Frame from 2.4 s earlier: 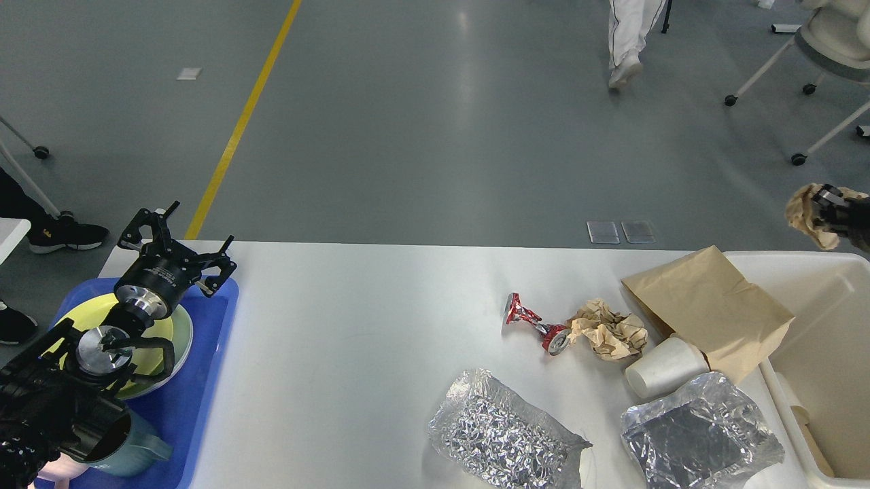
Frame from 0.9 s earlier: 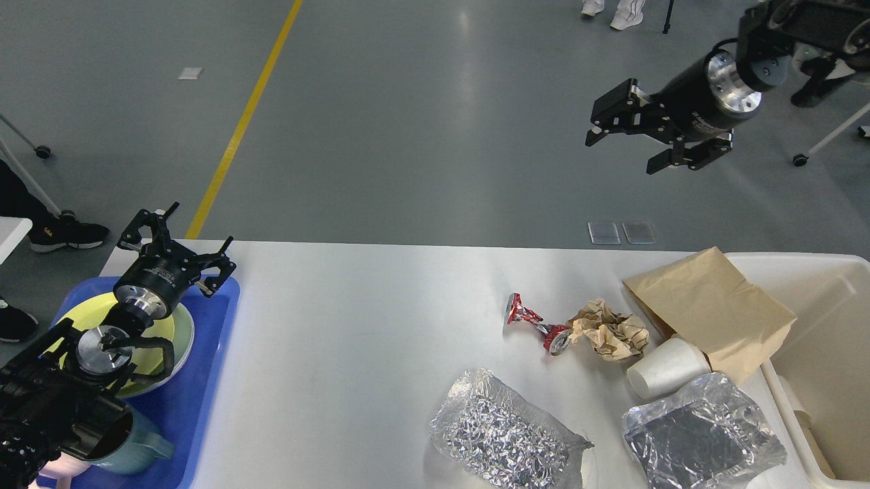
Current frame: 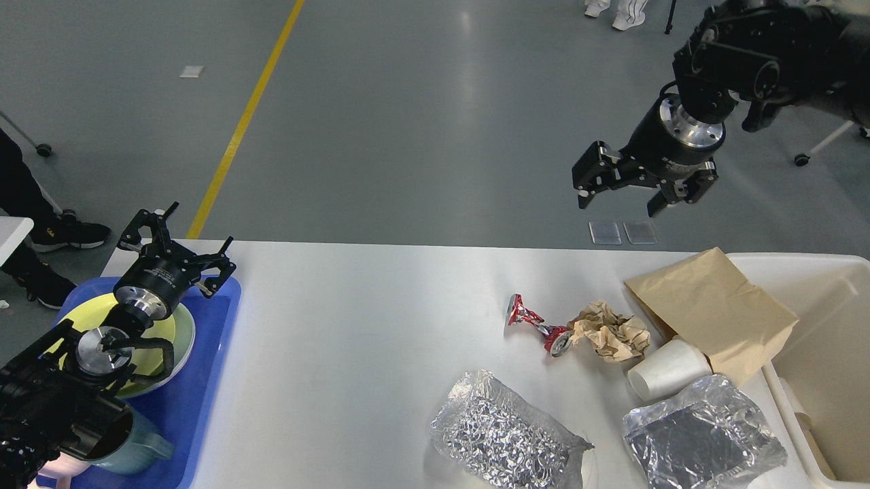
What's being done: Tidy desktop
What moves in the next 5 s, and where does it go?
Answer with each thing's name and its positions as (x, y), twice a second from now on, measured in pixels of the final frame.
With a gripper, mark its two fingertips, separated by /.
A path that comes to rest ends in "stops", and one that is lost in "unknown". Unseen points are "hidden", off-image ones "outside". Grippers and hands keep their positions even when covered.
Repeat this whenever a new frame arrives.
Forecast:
brown paper bag: (708, 310) (708, 310) (708, 310) (704, 313) (700, 303) (685, 216) (695, 118) (802, 211) (833, 371) (819, 414) (810, 421)
robot's right gripper: (586, 207)/(649, 213) (738, 301)/(798, 322) (735, 312)/(786, 343) (733, 340)/(733, 340) (734, 326)/(734, 326) (742, 218)/(742, 218) (741, 115)/(741, 115) outside (858, 325)/outside (737, 223)/(793, 244) (556, 259)/(617, 262)

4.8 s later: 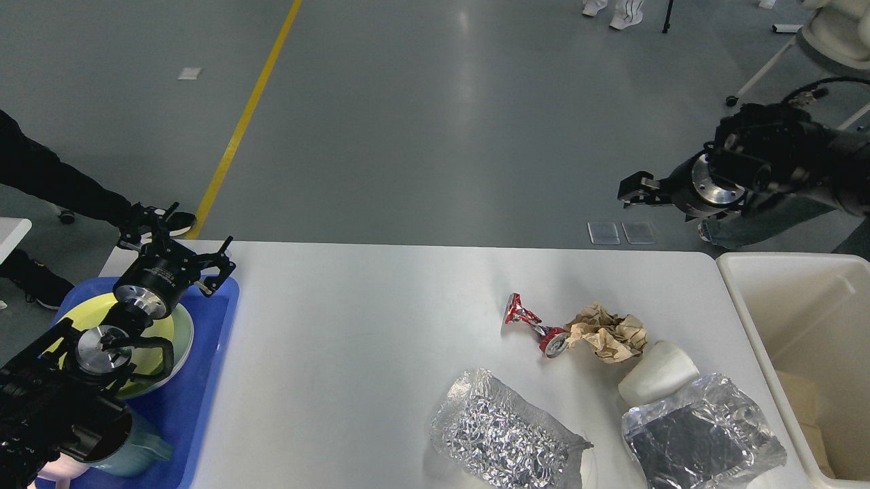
crinkled silver foil bag: (507, 436) (507, 436) (507, 436) (507, 436) (507, 436) (496, 412) (492, 289) (606, 114) (797, 159) (861, 302) (802, 372)
robot's right gripper: (612, 210)/(669, 219) (520, 270)/(588, 267) (533, 358)/(591, 353) (522, 423)/(572, 402) (539, 427)/(540, 427) (535, 427)/(535, 427) (520, 331)/(520, 331) (636, 144)/(636, 144) (846, 220)/(846, 220) outside (811, 264)/(862, 303)

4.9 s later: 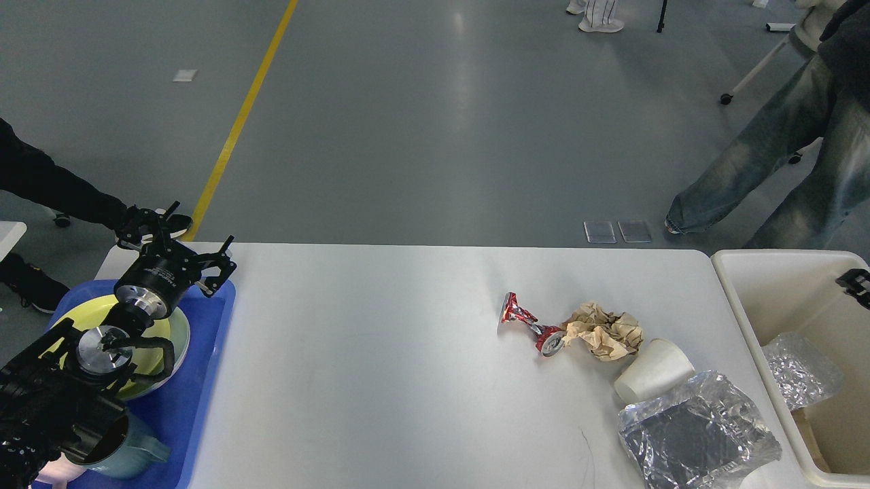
smooth silver foil bag: (703, 435) (703, 435) (703, 435) (703, 435) (703, 435) (703, 435) (703, 435) (703, 435) (703, 437) (708, 461) (736, 373)
robot's right gripper: (845, 284)/outside (627, 187)/(684, 201) (561, 197)/(633, 205) (605, 309)/(662, 327) (707, 365)/(764, 397) (713, 386)/(768, 422) (736, 392)/(793, 433) (739, 427)/(798, 471) (746, 462)/(773, 485) (763, 485)/(763, 485) (823, 413)/(823, 413)

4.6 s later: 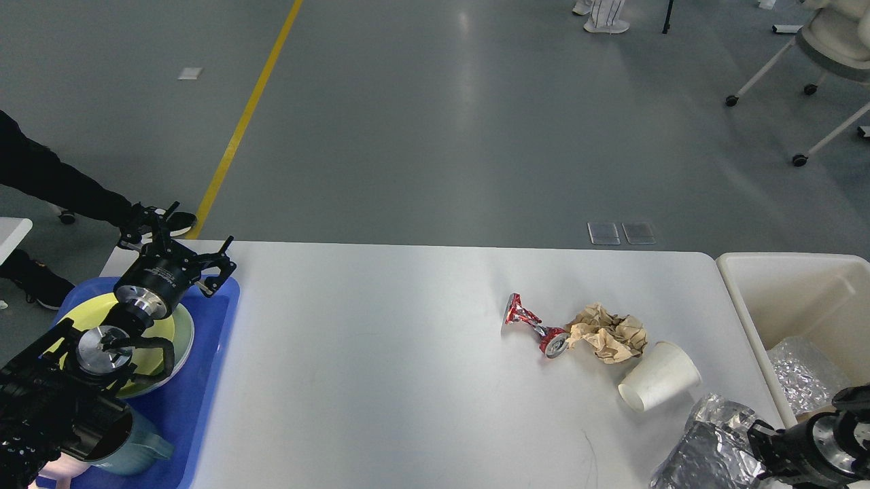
smooth silver foil bag: (712, 456) (745, 340) (779, 234) (832, 263) (842, 334) (821, 412) (814, 410) stops
robot's right gripper: (768, 472)/(768, 472) (844, 381)/(844, 381) (827, 218)/(827, 218) outside outside (791, 237)/(837, 279) (643, 228)/(700, 255) (640, 269)/(704, 293) (620, 357)/(670, 389) (621, 364)/(669, 397) (632, 376)/(662, 395)

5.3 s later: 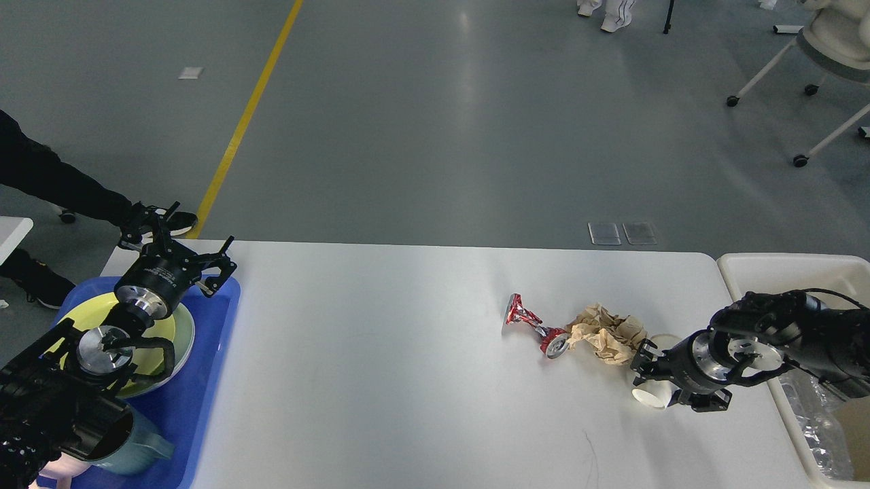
smooth silver foil bag: (813, 410) (813, 410) (813, 410) (812, 408) (810, 400) (808, 391) stops
white paper cup: (662, 372) (732, 261) (719, 155) (731, 130) hidden hidden hidden hidden hidden hidden hidden
robot's right gripper: (653, 394)/(653, 394) (719, 294)/(719, 294) (688, 147)/(688, 147) (773, 211)/(773, 211) (837, 299)/outside (776, 235)/(824, 273) (622, 184)/(683, 202) (587, 210)/(653, 221) (593, 305)/(644, 324) (612, 318)/(660, 339) (622, 342)/(622, 342)

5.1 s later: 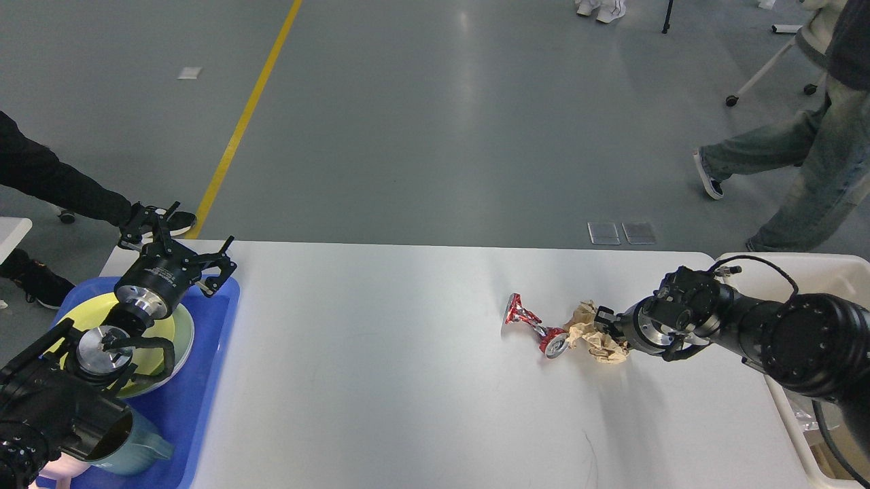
crumpled brown paper ball: (598, 333) (617, 282) (637, 177) (757, 211) (846, 257) hidden hidden hidden hidden hidden hidden
robot's right gripper: (620, 340)/(620, 340) (657, 280)/(657, 280) (674, 167)/(674, 167) (783, 199)/(783, 199) outside (808, 253)/(854, 294) (636, 149)/(693, 169) (523, 196)/(589, 209) (560, 309)/(613, 331) (565, 319)/(609, 346) (542, 309)/(584, 335)

